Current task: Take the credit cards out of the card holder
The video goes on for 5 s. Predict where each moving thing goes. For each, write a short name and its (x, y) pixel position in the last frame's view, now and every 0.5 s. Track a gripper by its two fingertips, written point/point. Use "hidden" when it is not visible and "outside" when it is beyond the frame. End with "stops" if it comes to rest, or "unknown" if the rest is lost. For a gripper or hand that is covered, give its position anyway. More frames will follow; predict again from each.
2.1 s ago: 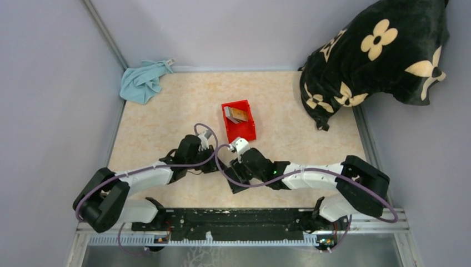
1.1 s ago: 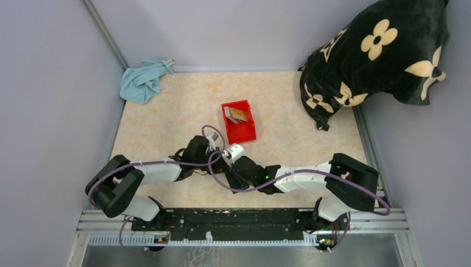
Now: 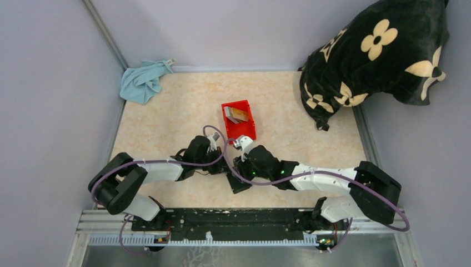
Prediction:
robot's left gripper: (233, 170)/(233, 170) (233, 170)/(233, 170) (233, 170)/(233, 170) (234, 170)/(234, 170) (234, 169)/(234, 169) (235, 162)/(235, 162) (224, 172)/(224, 172) (226, 174)/(226, 174) (225, 179)/(225, 179) stops
robot's right gripper: (233, 173)/(238, 169) (237, 179)/(243, 173) (239, 173)/(239, 173) (245, 177)/(245, 177) (247, 178)/(250, 176) (252, 187)/(252, 187) (241, 192)/(241, 191) (238, 184)/(242, 180) (232, 185)/(240, 174) (235, 181)/(235, 180) (237, 182)/(237, 182)

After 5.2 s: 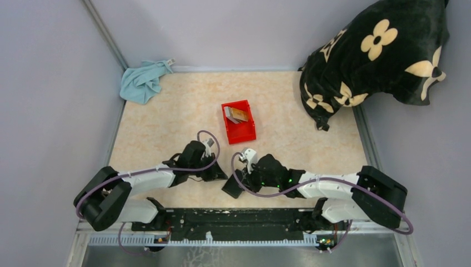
black card holder: (235, 184) (238, 185) (237, 184) (238, 185) (240, 186) (241, 187) (241, 187) (241, 187) (241, 187) (245, 184) (250, 177)
robot's left gripper: (227, 177)/(227, 177) (228, 176)/(228, 176) (227, 172)/(229, 171) (225, 171)/(227, 171) (220, 165)/(223, 165) (222, 168)/(223, 168) (214, 163)/(216, 162) (209, 165)/(211, 164) (209, 166)/(211, 165) (210, 166)/(212, 165) (215, 165)/(217, 165)
robot's right gripper: (240, 184)/(240, 184) (241, 182)/(241, 182) (239, 173)/(239, 173) (252, 172)/(252, 172) (256, 172)/(256, 172) (245, 171)/(257, 163) (227, 187)/(241, 173) (224, 190)/(236, 178) (227, 183)/(228, 182) (237, 178)/(237, 178) (250, 166)/(250, 166)

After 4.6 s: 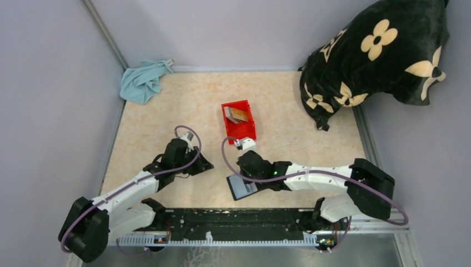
black card holder: (247, 183) (251, 176) (250, 174) (247, 175) (237, 179) stops
robot's left gripper: (211, 166)/(213, 166) (218, 159)/(220, 159) (225, 145)/(226, 144) (223, 154)/(224, 153) (216, 161)/(217, 160) (214, 164)/(216, 163) (212, 167)/(214, 166) (207, 167)/(209, 166) (208, 164)/(210, 163) (202, 169)/(212, 167) (202, 168)/(211, 166)
robot's right gripper: (241, 173)/(241, 173) (253, 164)/(253, 164) (262, 158)/(262, 158) (249, 160)/(249, 160) (235, 167)/(235, 167) (237, 163)/(237, 163) (244, 162)/(252, 160) (249, 151)/(255, 150) (247, 170)/(247, 170) (253, 191)/(253, 191) (237, 187)/(237, 187)

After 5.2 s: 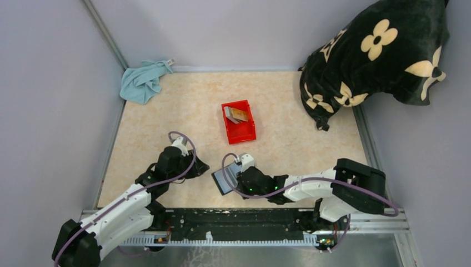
robot's left gripper: (205, 167)/(208, 167) (207, 173)/(212, 171) (198, 174)/(209, 170) (197, 174)/(209, 171) (197, 174)/(209, 171) (198, 174)/(209, 171) (199, 174)/(209, 171) (206, 174)/(212, 173) (216, 176)/(216, 176) (230, 176)/(230, 176) (230, 172)/(230, 172)
robot's right gripper: (236, 188)/(237, 188) (230, 173)/(240, 167) (222, 181)/(233, 172) (220, 185)/(230, 175) (220, 183)/(224, 180) (227, 179)/(227, 179) (227, 177)/(227, 177) (232, 173)/(232, 173) (233, 172)/(234, 171) (232, 172)/(232, 172) (234, 173)/(239, 170)

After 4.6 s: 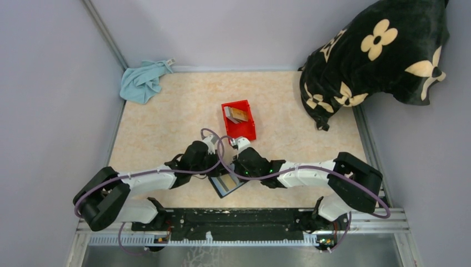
black card holder: (230, 178) (230, 178) (230, 178) (227, 180) (221, 183) stops
silver credit card: (238, 173) (238, 173) (239, 173) (236, 176) (229, 181) (228, 181) (228, 181) (228, 181) (227, 181) stops
robot's left gripper: (231, 171)/(231, 171) (230, 172)/(230, 172) (227, 170)/(231, 170) (221, 174)/(227, 174) (221, 175)/(226, 174) (218, 178)/(223, 177) (218, 180)/(223, 179) (218, 180)/(224, 179) (220, 181)/(221, 181) (219, 179)/(219, 179) (214, 178)/(216, 178)
robot's right gripper: (234, 172)/(234, 172) (239, 169)/(246, 166) (247, 163)/(248, 163) (250, 171)/(250, 171) (241, 183)/(241, 183) (240, 179)/(240, 179) (236, 180)/(236, 180) (233, 182)/(233, 182) stops

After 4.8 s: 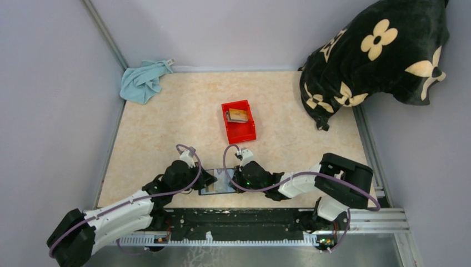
silver credit card: (224, 180) (223, 180) (223, 180) (221, 180) (216, 179) (208, 176) (210, 171) (213, 163) (218, 163) (221, 166) (223, 167)
robot's left gripper: (215, 178)/(216, 178) (214, 178)/(217, 178) (217, 178)/(217, 178) (215, 178)/(215, 178) (208, 176)/(208, 176) (203, 169)/(203, 169) (204, 166)/(204, 166) (208, 158)/(208, 158) (214, 158)/(214, 158) (217, 158)/(217, 158) (219, 161)/(219, 161)
robot's right gripper: (230, 183)/(230, 183) (229, 183)/(229, 183) (228, 183)/(228, 183) (228, 183)/(228, 183) (228, 183)/(228, 183) (228, 183)/(228, 183) (231, 186)/(234, 185) (229, 169)/(234, 164) (232, 163)/(234, 155) (228, 162)/(230, 154) (228, 163)/(229, 157)

